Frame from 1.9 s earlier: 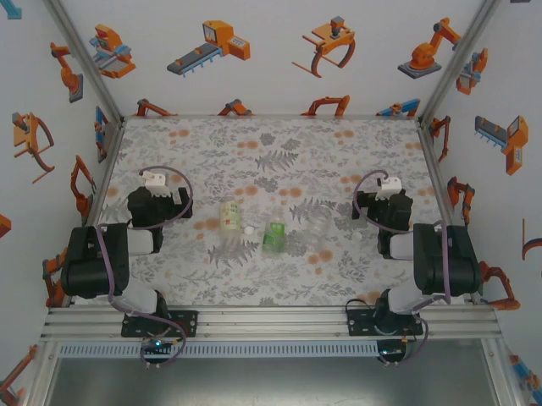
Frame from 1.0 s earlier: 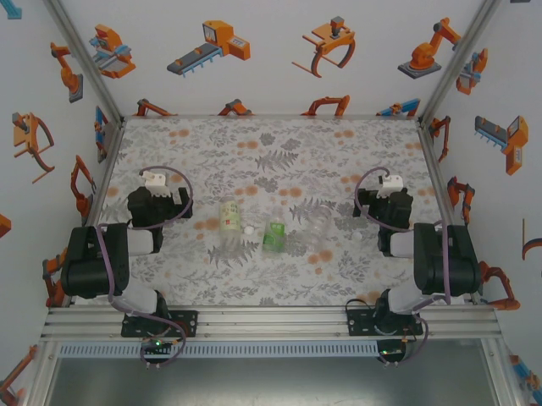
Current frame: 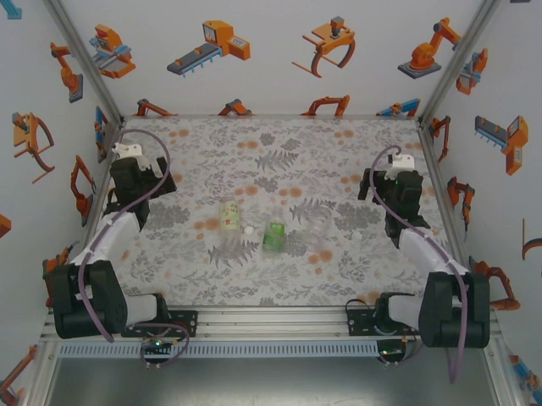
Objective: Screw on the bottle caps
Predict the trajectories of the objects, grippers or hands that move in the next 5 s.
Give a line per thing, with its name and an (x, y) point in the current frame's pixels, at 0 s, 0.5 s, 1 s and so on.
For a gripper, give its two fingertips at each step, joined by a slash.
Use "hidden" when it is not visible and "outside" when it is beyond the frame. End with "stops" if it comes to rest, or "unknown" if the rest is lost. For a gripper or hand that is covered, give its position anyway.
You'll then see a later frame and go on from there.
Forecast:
clear plastic bottle: (317, 227) (317, 227) (317, 227) (317, 227) (317, 227) (317, 222) (318, 217) (304, 199) (286, 176) (270, 167) (267, 166)
robot's left gripper: (139, 174)/(167, 166) (133, 173)/(161, 162) (141, 173)/(169, 164) (142, 175)/(170, 166) (142, 174)/(170, 166) (146, 175)/(173, 167) (160, 173)/(186, 167) (200, 151)/(217, 153) (245, 145)/(248, 176) (270, 154)/(267, 190) (279, 160)/(274, 188)
robot's right gripper: (366, 171)/(394, 173) (339, 180)/(365, 179) (328, 191)/(351, 198) (320, 200)/(342, 209) (317, 206)/(337, 213) (318, 206)/(334, 212) (319, 194)/(335, 200) (302, 153)/(318, 155) (286, 138)/(293, 127) (271, 153)/(272, 130) (271, 155)/(271, 131)

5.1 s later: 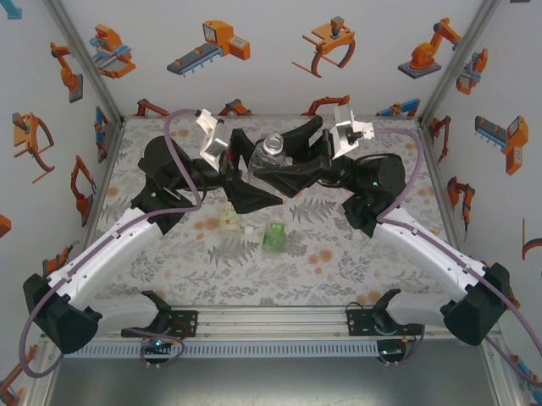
clear plastic bottle: (267, 166) (267, 165) (260, 163) (248, 157) (243, 158) stops
robot's left gripper: (280, 162)/(276, 188) (280, 165)/(276, 187) (271, 161)/(273, 182) (251, 150)/(259, 166) (249, 155)/(257, 170) (245, 158)/(255, 170) stops
robot's right gripper: (271, 156)/(271, 131) (272, 156)/(272, 132) (292, 158)/(304, 127) (304, 158)/(328, 147) (326, 189)/(346, 189) (358, 210)/(373, 216) (357, 217)/(370, 222) (353, 217)/(366, 221) stops

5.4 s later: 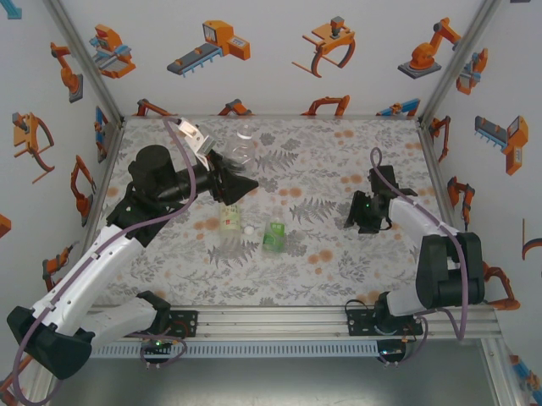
white and blue bottle cap: (357, 236) (357, 236) (357, 236) (357, 236) (357, 236) (357, 236) (357, 236) (357, 236) (357, 234) (356, 228) (356, 222)

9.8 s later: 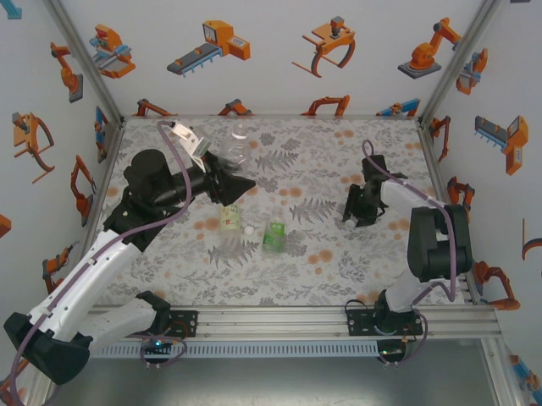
white and blue bottle cap: (350, 223) (349, 224) (349, 224) (349, 224) (349, 224) (349, 224) (349, 224) (349, 224) (350, 223) (351, 222) (334, 228)
robot's right gripper: (347, 208)/(359, 212) (345, 206)/(357, 210) (345, 208)/(357, 212) (345, 212)/(356, 216) (346, 205)/(357, 209) (346, 202)/(357, 205) (346, 204)/(357, 207) (346, 200)/(359, 203) (346, 203)/(359, 207) (349, 210)/(357, 212) (336, 213)/(341, 215)

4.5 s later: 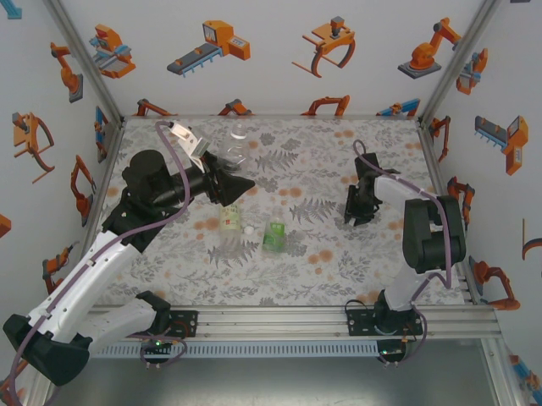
clear plastic bottle: (234, 156) (235, 156) (237, 156) (236, 157) (235, 159) (235, 163) (235, 167) (241, 184) (257, 219) (257, 228) (257, 228)
white and blue bottle cap: (351, 222) (334, 228) (318, 233) (320, 232) (321, 231) hidden hidden hidden (295, 196) (290, 221) (288, 225)
robot's left gripper: (238, 156)/(249, 169) (238, 156)/(249, 169) (241, 157)/(251, 169) (242, 156)/(252, 168) (240, 158)/(251, 170) (238, 159)/(249, 171) (238, 160)/(249, 172) (245, 183)/(254, 200) (262, 213)/(264, 234) (266, 222)/(266, 244) (266, 222)/(266, 244)
robot's right gripper: (348, 210)/(357, 212) (337, 213)/(342, 215) (321, 217)/(326, 222) (327, 223)/(337, 229) (318, 214)/(333, 216) (318, 218)/(329, 220) (320, 219)/(329, 220) (311, 181)/(320, 179) (292, 189)/(295, 178) (289, 221)/(287, 207) (285, 228)/(284, 215)

